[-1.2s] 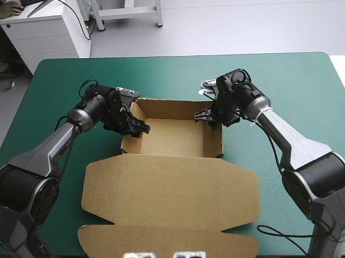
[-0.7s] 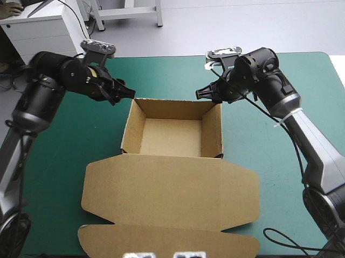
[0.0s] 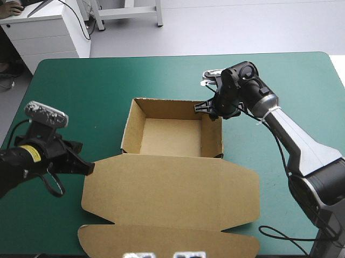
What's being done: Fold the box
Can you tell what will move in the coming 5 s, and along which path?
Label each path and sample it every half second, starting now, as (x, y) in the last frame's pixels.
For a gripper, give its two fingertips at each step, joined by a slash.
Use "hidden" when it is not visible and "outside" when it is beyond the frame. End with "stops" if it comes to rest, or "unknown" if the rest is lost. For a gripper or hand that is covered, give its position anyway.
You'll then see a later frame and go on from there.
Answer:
brown cardboard box: (171, 183) (198, 174) (224, 166) (264, 160) (303, 162) (311, 166) stops
left gripper: (77, 165)/(81, 169) (76, 188)/(80, 192) (76, 211)/(79, 216) (75, 226)/(79, 230) stops
right gripper: (213, 120)/(223, 118) (241, 115)/(250, 113) (270, 109)/(276, 107) (287, 105)/(293, 104) outside outside outside (314, 140)/(319, 137) (307, 175)/(311, 171) (299, 215)/(302, 211) (294, 237)/(298, 232)

